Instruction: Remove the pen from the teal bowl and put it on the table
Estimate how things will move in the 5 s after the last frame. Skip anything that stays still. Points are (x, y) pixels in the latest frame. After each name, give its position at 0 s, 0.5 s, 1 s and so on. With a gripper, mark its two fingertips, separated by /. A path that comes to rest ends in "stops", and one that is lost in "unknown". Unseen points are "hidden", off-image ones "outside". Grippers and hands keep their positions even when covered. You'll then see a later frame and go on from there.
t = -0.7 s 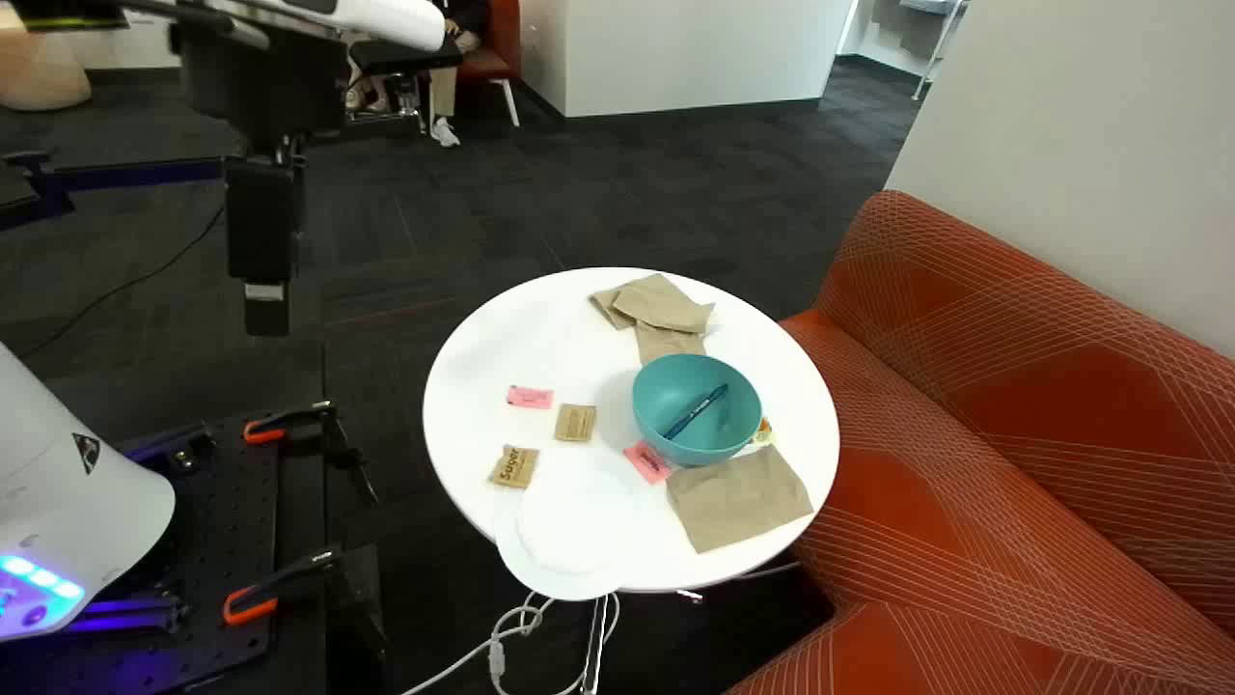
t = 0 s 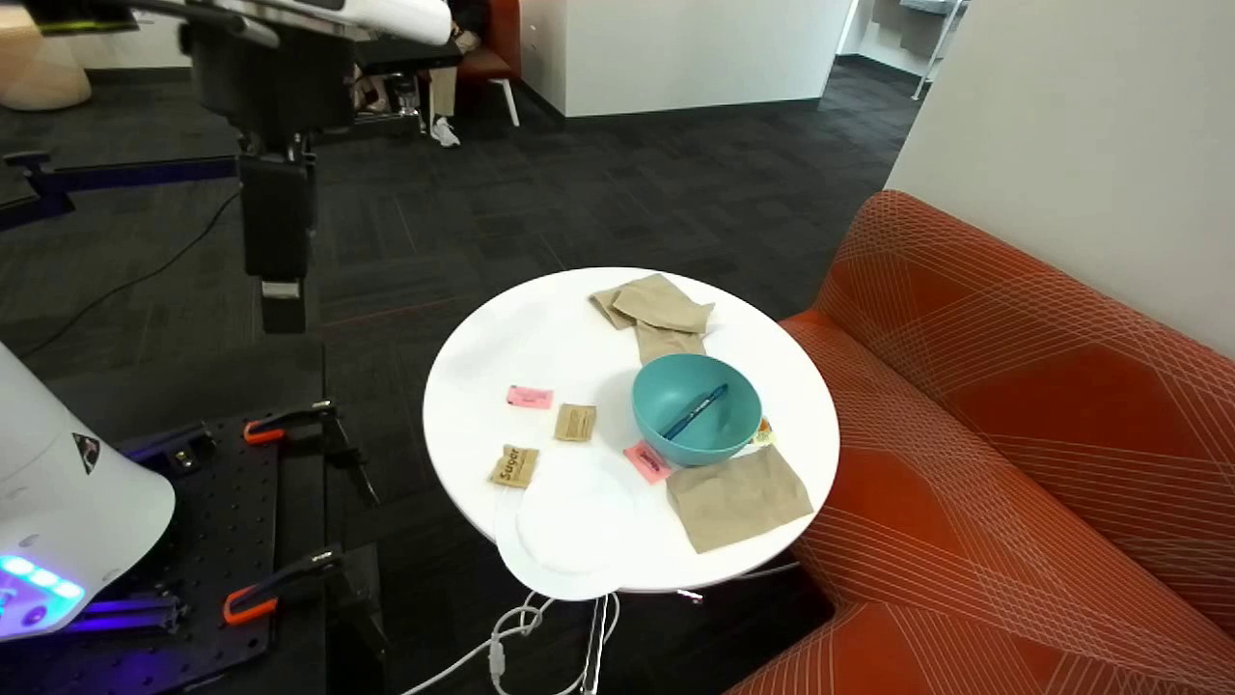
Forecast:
blue pen: (695, 411) (695, 411) (695, 411) (695, 411) (695, 411) (695, 411) (695, 411) (695, 411) (697, 411) (700, 408) (700, 342)
gripper: (293, 328)/(297, 274) (510, 289)/(479, 248) (629, 300)/(589, 259) (673, 349)/(632, 307) (702, 396)/(659, 353) (707, 411)/(663, 369) (707, 417)/(663, 379) (711, 428)/(668, 389) (707, 433)/(685, 410) (704, 424)/(699, 418) (742, 381)/(737, 376)

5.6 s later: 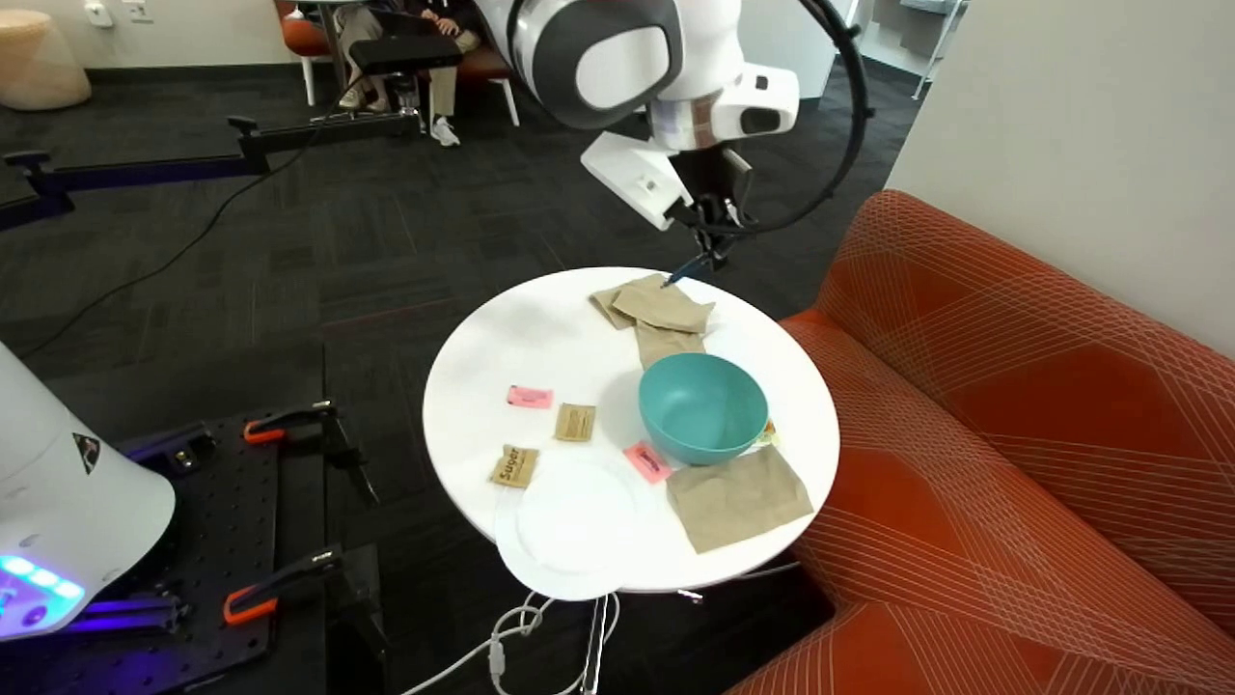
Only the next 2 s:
blue pen: (700, 259) (637, 280) (573, 301) (534, 326) (544, 355)
gripper: (721, 265)/(715, 260) (613, 244)/(608, 240) (546, 287)/(542, 283) (546, 337)/(543, 332) (563, 350)/(552, 336)

